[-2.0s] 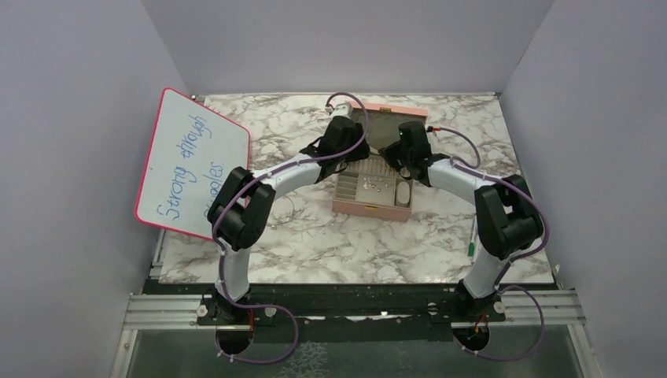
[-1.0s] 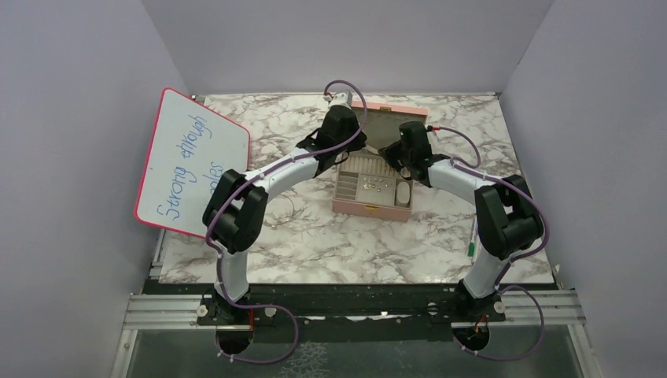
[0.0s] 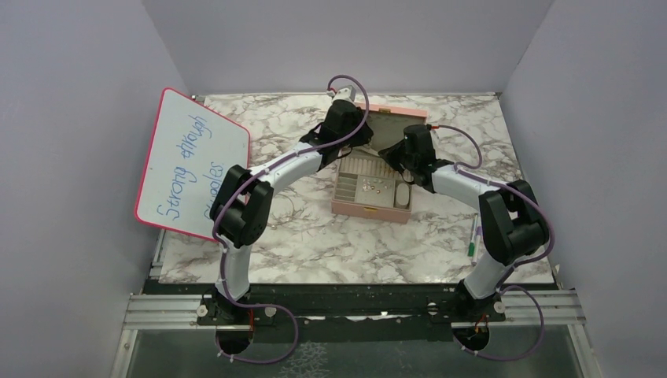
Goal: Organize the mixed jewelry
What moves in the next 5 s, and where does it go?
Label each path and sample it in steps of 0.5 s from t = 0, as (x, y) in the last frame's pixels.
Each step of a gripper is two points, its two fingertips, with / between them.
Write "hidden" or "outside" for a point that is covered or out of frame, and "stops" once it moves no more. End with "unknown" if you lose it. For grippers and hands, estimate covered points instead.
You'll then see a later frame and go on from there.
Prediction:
pink jewelry box: (378, 164) (375, 165) (374, 166) (373, 168) (371, 169) (370, 171) stops
thin pendant necklace: hidden (373, 140) (370, 141) (365, 140) (365, 142) (362, 144) (359, 147) (357, 149) (356, 147) stops
robot's left gripper: (365, 132)/(370, 131) (361, 137)/(365, 136) (359, 138)/(366, 137) (353, 144)/(361, 143) (359, 147)/(359, 147) (358, 150)/(358, 150) (347, 151)/(352, 150) (347, 149)/(352, 149) (338, 151)/(348, 149) stops
robot's right gripper: (380, 154)/(380, 154) (378, 155)/(378, 155) (377, 156)/(377, 156) (373, 158)/(373, 158) (372, 158)/(372, 158) (369, 161)/(369, 161) stops

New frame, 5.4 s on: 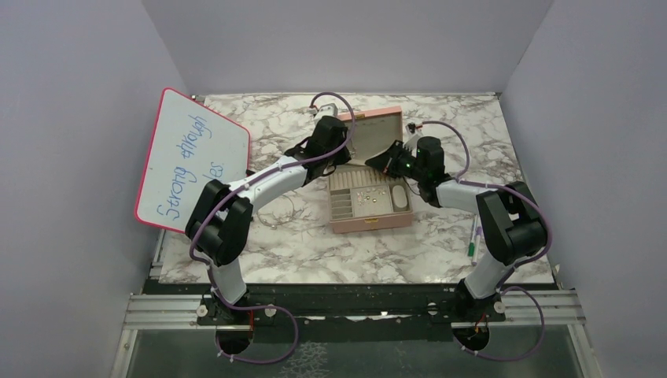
robot's left gripper: (342, 152)/(345, 151) (339, 152)/(344, 151) (335, 150)/(347, 149) (334, 149)/(343, 149) (322, 151)/(339, 150) (305, 180)/(325, 175) (316, 188)/(326, 186) (324, 190)/(326, 189) (327, 187)/(328, 186) (326, 183)/(329, 182) (307, 179)/(325, 174)
robot's right gripper: (365, 162)/(365, 162) (360, 149)/(361, 150) (364, 150)/(367, 152) (368, 148)/(373, 152) (370, 145)/(378, 150) (355, 149)/(363, 156) (355, 146)/(363, 155) (356, 153)/(356, 153) (360, 152)/(362, 153) (354, 140)/(359, 145) (357, 142)/(363, 146)

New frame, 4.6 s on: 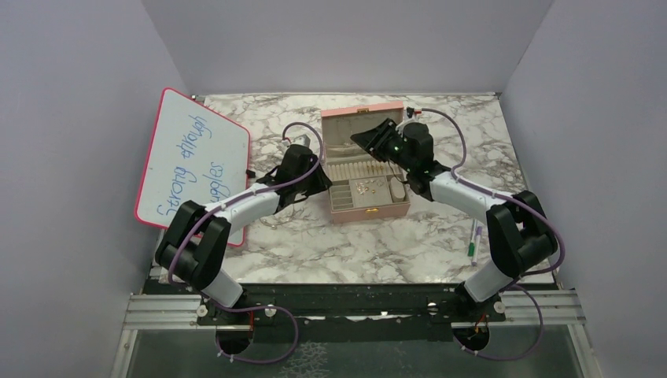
silver hoop bangle with charm: (279, 211) (279, 211) (279, 211) (279, 211) (288, 215) (286, 212) (292, 190) (311, 181) (352, 159) (380, 151) (385, 154)
robot's left gripper: (323, 184)/(330, 182) (299, 177)/(319, 173) (265, 214)/(283, 207) (261, 228)/(274, 221) (272, 219)/(272, 219) (287, 203)/(287, 203) (291, 184)/(291, 184) (293, 182)/(301, 174) (290, 179)/(311, 172) (324, 174)/(339, 172) (326, 178)/(329, 177)
robot's right gripper: (353, 136)/(358, 141) (359, 146)/(365, 150) (352, 171)/(360, 173) (352, 179)/(359, 180) (353, 181)/(360, 182) (331, 201)/(344, 202) (319, 189)/(329, 195) (325, 181)/(325, 181) (363, 164)/(363, 164) (389, 164)/(389, 164) (392, 167)/(392, 167)

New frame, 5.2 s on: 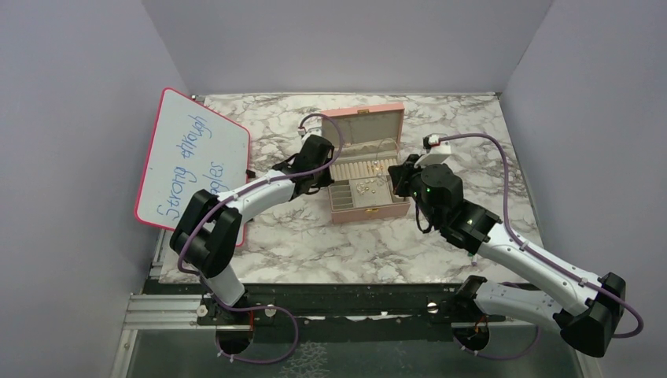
pink jewelry box: (365, 162) (349, 174) (332, 188) stops
silver hoop bangle with charm: (386, 155) (367, 165) (346, 166) (331, 153) (331, 153) (328, 155) (328, 156) (336, 155) stops
thin pendant necklace: (347, 138) (332, 149) (315, 161) stops
robot's left gripper: (327, 178)/(327, 178) (316, 187)/(316, 187) (287, 195)/(294, 194) (285, 188)/(299, 186) (285, 188)/(300, 186) (285, 187)/(299, 185) (284, 186)/(298, 184) (284, 186)/(298, 184) (284, 186)/(298, 184) (284, 184)/(299, 182) (283, 180)/(299, 178)
robot's right gripper: (391, 167)/(391, 167) (376, 174)/(376, 174) (351, 178)/(351, 178) (339, 155)/(339, 155) (348, 155)/(348, 155) (339, 160)/(339, 160) (340, 159)/(340, 159) (352, 153)/(352, 153) (353, 147)/(354, 147) (350, 151)/(356, 147) (357, 147)/(358, 146)

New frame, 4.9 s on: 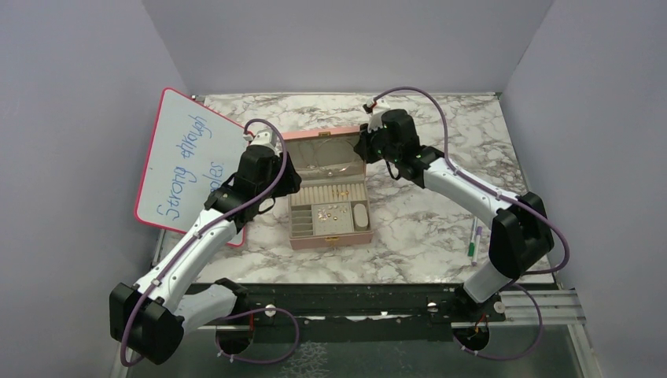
robot's left gripper: (283, 180)/(299, 178) (284, 180)/(299, 178) (283, 180)/(300, 178) (284, 179)/(300, 176) (284, 179)/(300, 176) (284, 179)/(300, 176) (284, 179)/(300, 176) (286, 173)/(304, 170) (303, 163)/(323, 163) (313, 172)/(332, 169) (315, 169)/(333, 165)
robot's right gripper: (357, 147)/(358, 147) (353, 147)/(359, 145) (351, 153)/(356, 152) (356, 149)/(356, 149) (360, 146)/(360, 146) (360, 143)/(360, 143) (358, 145)/(358, 145) (354, 148)/(362, 147) (369, 166)/(374, 170) (360, 165)/(362, 173) (357, 159)/(359, 169)

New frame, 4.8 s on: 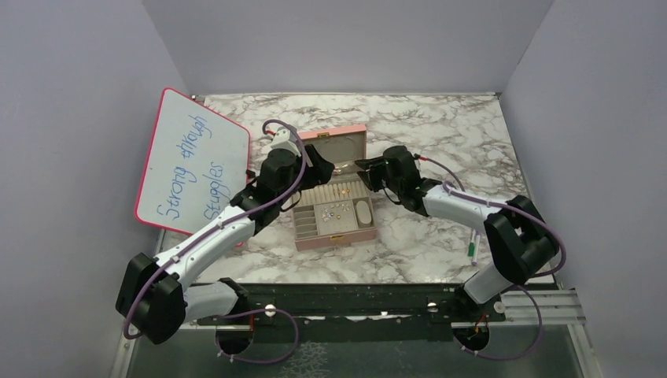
robot's left gripper: (314, 169)/(333, 165) (316, 171)/(334, 166) (320, 180)/(338, 175) (325, 178)/(342, 172) (328, 172)/(341, 166) (326, 169)/(333, 164) (327, 170)/(334, 164) (317, 165)/(338, 153) (300, 172)/(310, 163) (306, 172)/(314, 161) (310, 172)/(316, 163)

